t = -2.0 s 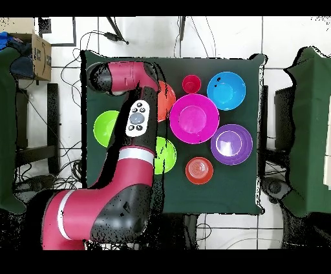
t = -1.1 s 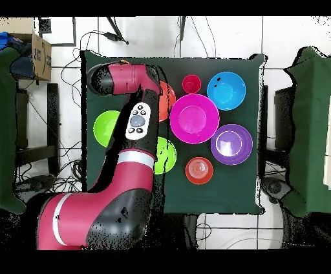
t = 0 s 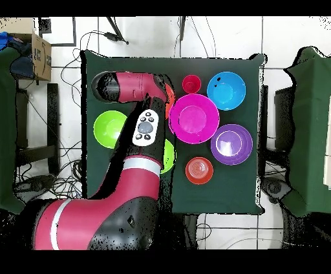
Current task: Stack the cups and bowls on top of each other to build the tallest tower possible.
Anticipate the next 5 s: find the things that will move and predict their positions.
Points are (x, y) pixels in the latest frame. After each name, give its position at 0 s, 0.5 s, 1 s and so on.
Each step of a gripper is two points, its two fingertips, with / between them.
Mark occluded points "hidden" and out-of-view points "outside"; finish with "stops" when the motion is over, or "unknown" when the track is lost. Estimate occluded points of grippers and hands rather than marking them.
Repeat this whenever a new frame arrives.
small orange cup: hidden hidden hidden hidden hidden hidden (180, 68) (188, 73) (185, 77) (182, 78) (182, 81)
gripper: (135, 78)/(135, 78) (136, 82)/(136, 82) (134, 81)/(134, 81) (133, 79)/(133, 79) (141, 74)/(141, 74) (163, 66)/(163, 66) (196, 66)/(196, 66) (208, 73)/(208, 73) (200, 75)/(200, 75) (194, 76)/(194, 76) (193, 78)/(193, 78)

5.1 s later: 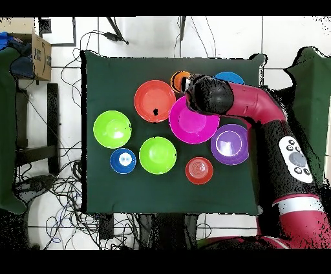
small orange cup: (182, 82) (180, 83) (179, 82) (176, 80) (178, 81) (182, 82) (188, 84) (189, 84) (188, 85) (189, 85) (191, 84)
gripper: (192, 79)/(192, 79) (190, 80)/(190, 80) (189, 78)/(189, 78) (186, 76)/(186, 76) (188, 77)/(188, 77) (195, 78)/(195, 78) (199, 80)/(199, 80) (200, 80)/(200, 80) (198, 81)/(198, 81) (199, 81)/(199, 81) (202, 78)/(202, 78)

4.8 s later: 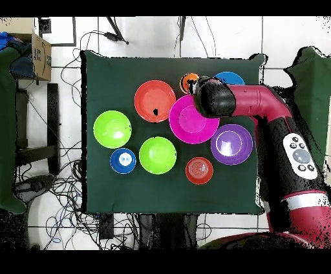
small orange cup: (190, 83) (192, 85) (190, 87) (184, 87) (181, 87) stops
gripper: (200, 80)/(200, 80) (202, 80)/(202, 80) (199, 85)/(199, 85) (192, 85)/(192, 85) (190, 83)/(190, 83) (189, 82)/(189, 82) (185, 80)/(190, 80) (179, 79)/(189, 78) (178, 77)/(188, 76) (184, 74)/(195, 72) (194, 70)/(206, 69)

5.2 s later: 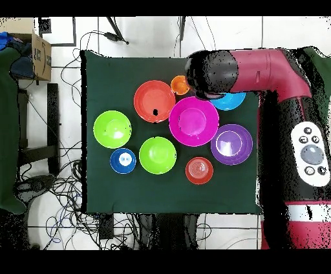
gripper: (202, 75)/(215, 73) (215, 86)/(228, 84) (218, 97)/(231, 95) (217, 107)/(229, 106) (212, 118)/(224, 116) (194, 126)/(206, 124) (162, 131)/(175, 130) (135, 142)/(148, 143) (126, 160)/(138, 162) (124, 169)/(135, 171) (122, 177)/(132, 179)

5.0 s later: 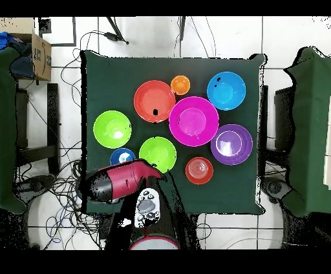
gripper: (122, 177)/(132, 179) (124, 183)/(133, 186) (130, 184)/(138, 186) (130, 179)/(138, 182) (128, 173)/(136, 177) (128, 174)/(136, 178) (132, 181)/(141, 185) (132, 161)/(140, 166) (130, 152)/(139, 157) stops

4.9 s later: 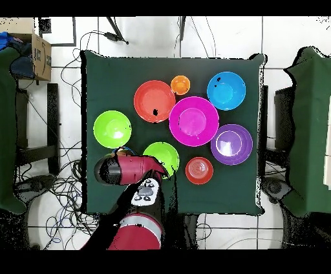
small dark blue bowl: (124, 160) (123, 160) (123, 160) (123, 159) (127, 159) (130, 160) (126, 159) (120, 156) (113, 152) stops
lime green bowl: (112, 129) (112, 129) (112, 129) (112, 129) (112, 129) (112, 129) (112, 129) (111, 127) (110, 122) (109, 119) (109, 119)
gripper: (131, 150)/(140, 155) (129, 149)/(137, 154) (127, 149)/(135, 154) (128, 150)/(136, 155) (130, 155)/(138, 160) (132, 157)/(140, 161) (129, 149)/(137, 155) (123, 147)/(131, 152) (122, 149)/(125, 151) (121, 148)/(121, 148) (124, 154)/(124, 154)

